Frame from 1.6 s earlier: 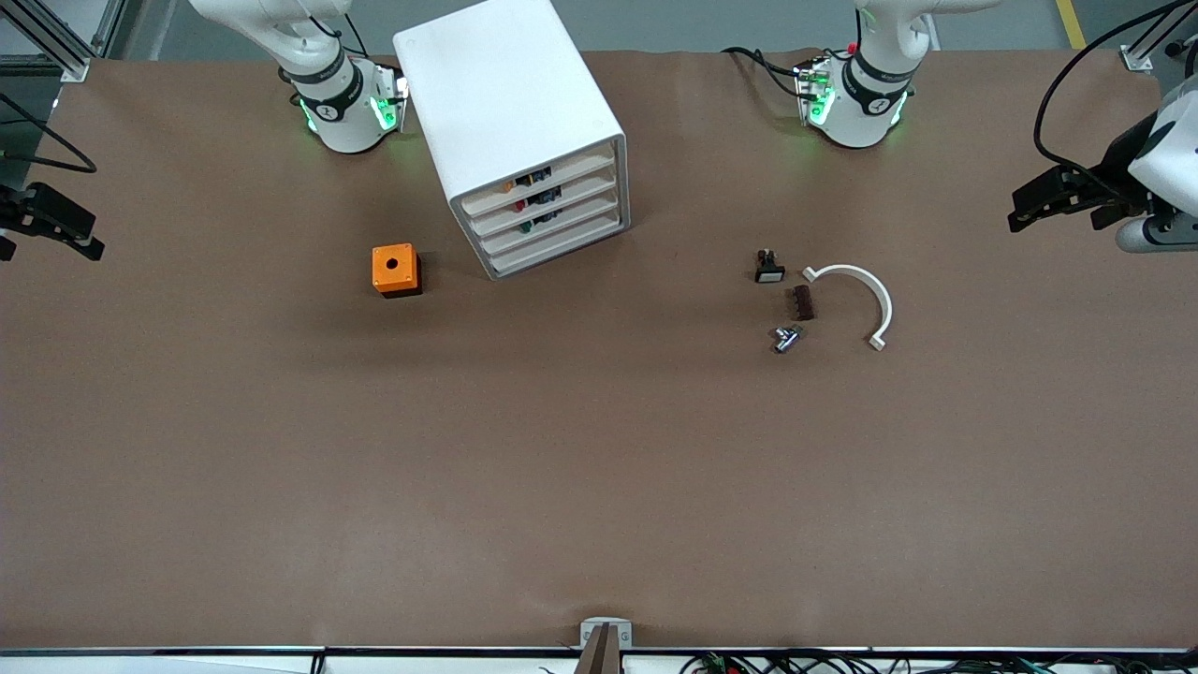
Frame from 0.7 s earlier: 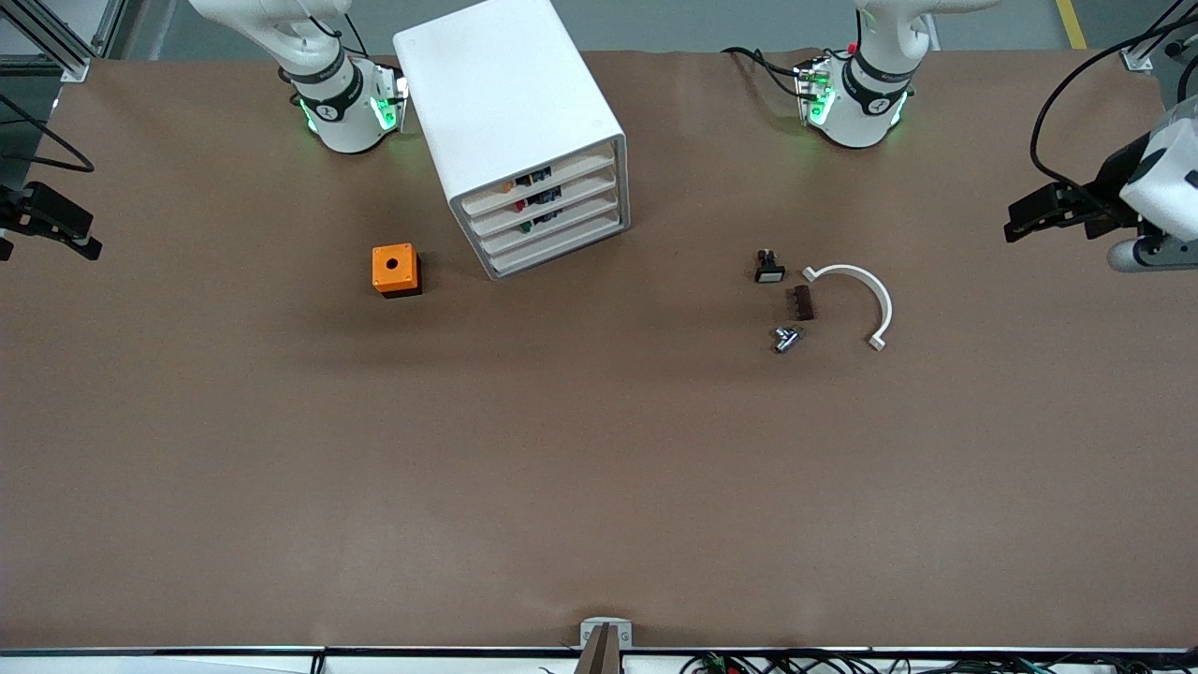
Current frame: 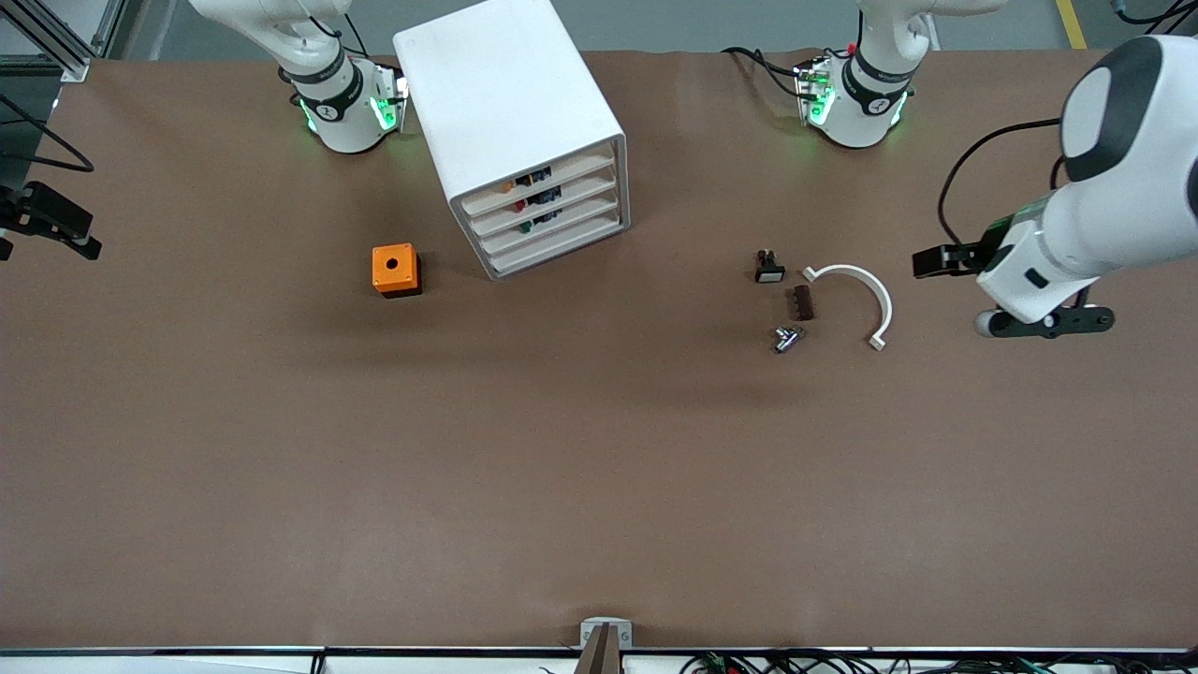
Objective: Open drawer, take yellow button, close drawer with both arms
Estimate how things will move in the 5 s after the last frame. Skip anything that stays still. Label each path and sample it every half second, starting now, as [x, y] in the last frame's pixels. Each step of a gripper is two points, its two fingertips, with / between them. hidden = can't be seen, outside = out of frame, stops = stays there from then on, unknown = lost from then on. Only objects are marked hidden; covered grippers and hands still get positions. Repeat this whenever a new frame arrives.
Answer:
white top drawer: [518, 133] [518, 133] [518, 133] [518, 133] [518, 133] [518, 133] [518, 133] [518, 133] [518, 133] [525, 146] [535, 168]
yellow push button: [528, 180] [528, 180] [528, 180] [528, 180] [528, 180] [528, 180] [528, 180] [528, 180] [528, 180] [534, 190] [544, 206]
robot's left gripper: [917, 272]/[984, 267] [782, 267]/[837, 238] [693, 273]/[724, 224] [648, 263]/[661, 214] [625, 234]/[630, 198] [602, 206]/[606, 179] [584, 186]/[588, 159] [580, 175]/[583, 153] [576, 161]/[577, 147] [576, 156]/[576, 151] [582, 169]/[583, 164]

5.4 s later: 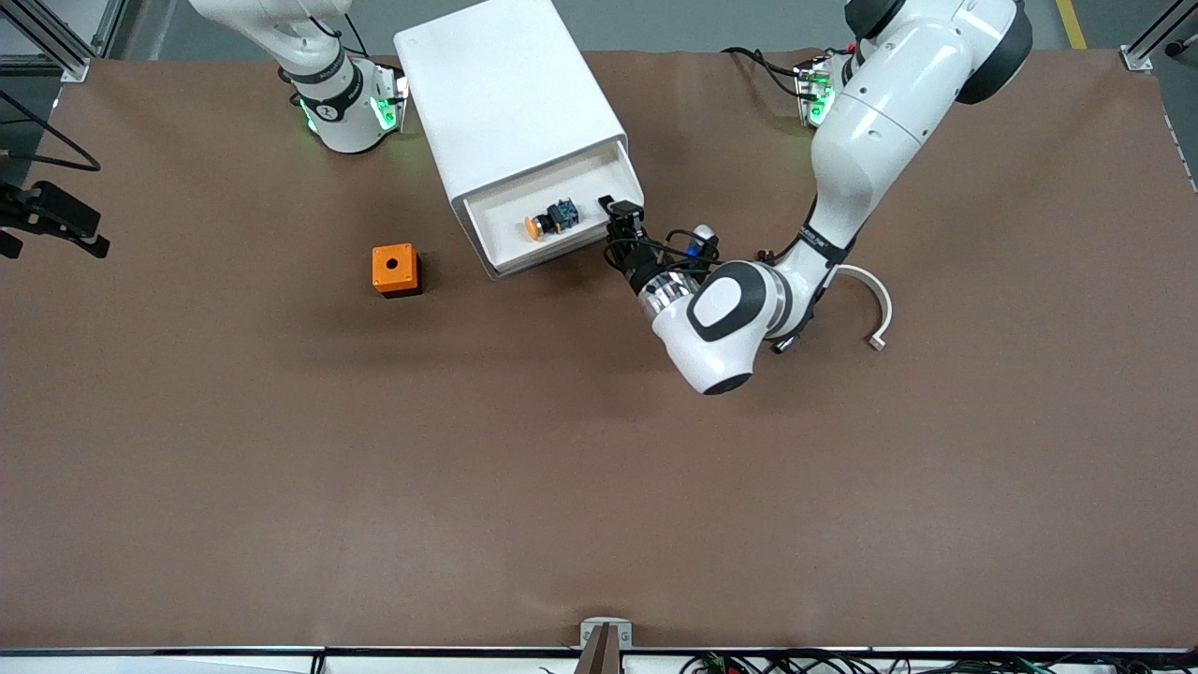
yellow push button: [552, 219] [558, 236] [558, 236] [558, 236] [558, 236] [558, 236] [558, 236] [558, 239] [484, 264] [399, 293] [316, 324]
robot's left gripper: [601, 203]/[602, 197] [609, 222]/[609, 214] [613, 254]/[619, 219] [613, 277]/[636, 230] [634, 305]/[672, 260] [658, 339]/[701, 301] [673, 363]/[720, 329] [645, 352]/[695, 323] [636, 332]/[685, 306] [618, 306]/[668, 281] [594, 280]/[645, 259]
robot's right gripper: [23, 251]/[104, 251] [156, 237]/[221, 260] [312, 215]/[360, 256] [440, 212]/[480, 257] [519, 219]/[553, 263] [548, 220]/[579, 262] [552, 217]/[580, 254] [558, 230]/[572, 248] [533, 236]/[548, 254] [411, 270]/[429, 286] [319, 305]/[340, 316]

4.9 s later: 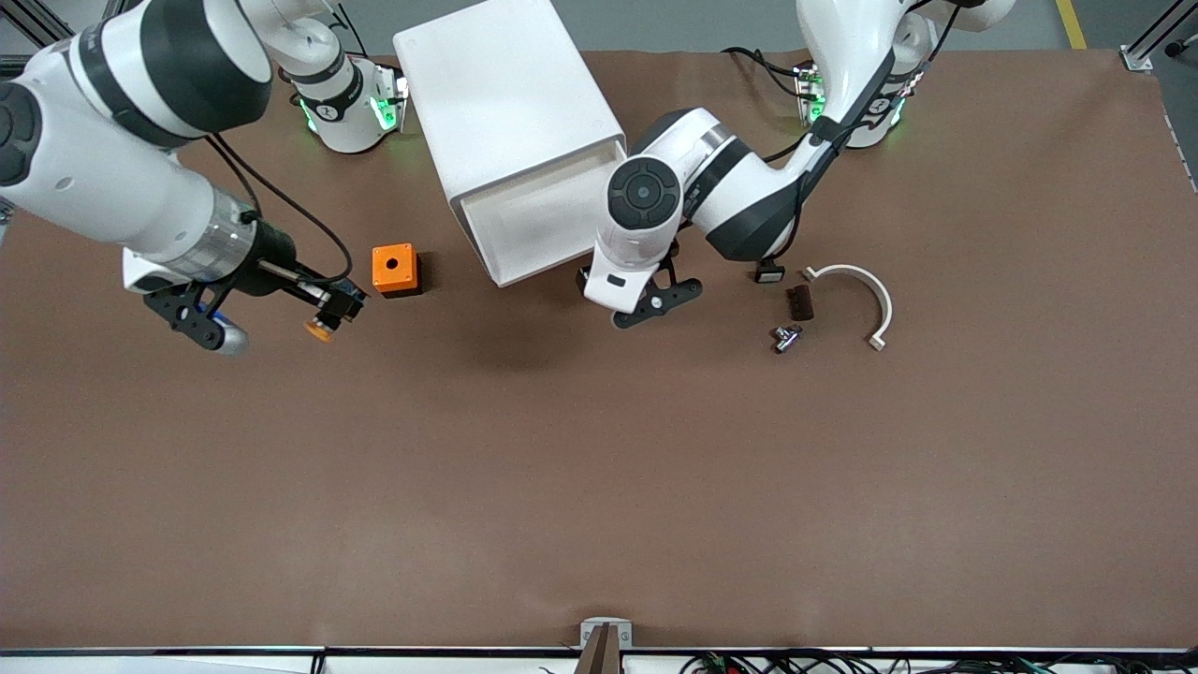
white top drawer: [550, 202] [546, 193] [535, 170] [526, 149] [519, 134] stops
yellow push button: [329, 316] [260, 354] [193, 385] [167, 412] [188, 428] [205, 440] [214, 439] stops
robot's left gripper: [598, 285]/[649, 263] [579, 262]/[630, 243] [563, 241]/[613, 221] [550, 221]/[598, 199] [540, 208]/[586, 184] [539, 206]/[584, 181] [544, 227]/[589, 199] [599, 284]/[646, 250] [745, 269]/[806, 247] [866, 260]/[933, 249] [962, 231]/[1031, 229]
robot's right gripper: [333, 298]/[354, 310] [264, 333]/[288, 341] [184, 368]/[208, 371] [161, 398]/[184, 398] [181, 415]/[202, 414] [197, 430]/[218, 429] [204, 432]/[227, 430] [185, 431]/[234, 426] [165, 422]/[219, 411] [150, 397]/[209, 385] [123, 325]/[190, 315]

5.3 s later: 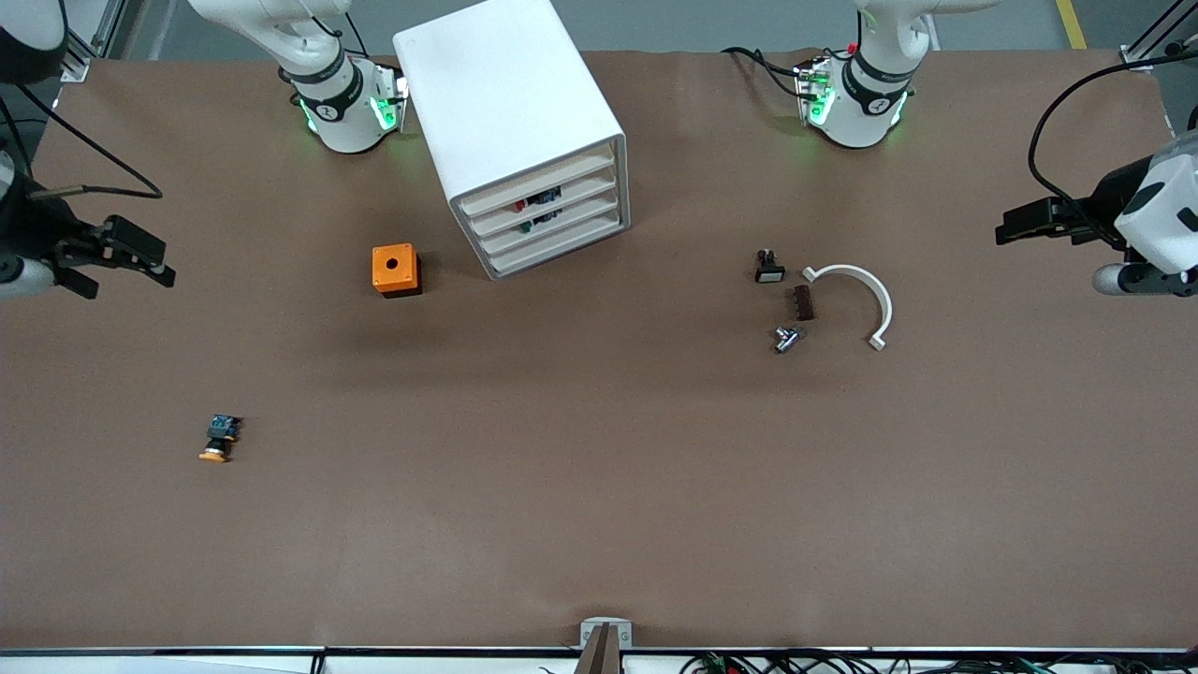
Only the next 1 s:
robot's left gripper: [999, 240]/[1069, 239] [1018, 268]/[1093, 267] [1033, 268]/[1112, 266]
robot's right gripper: [97, 291]/[168, 280] [45, 253]/[123, 247] [30, 242]/[112, 239]

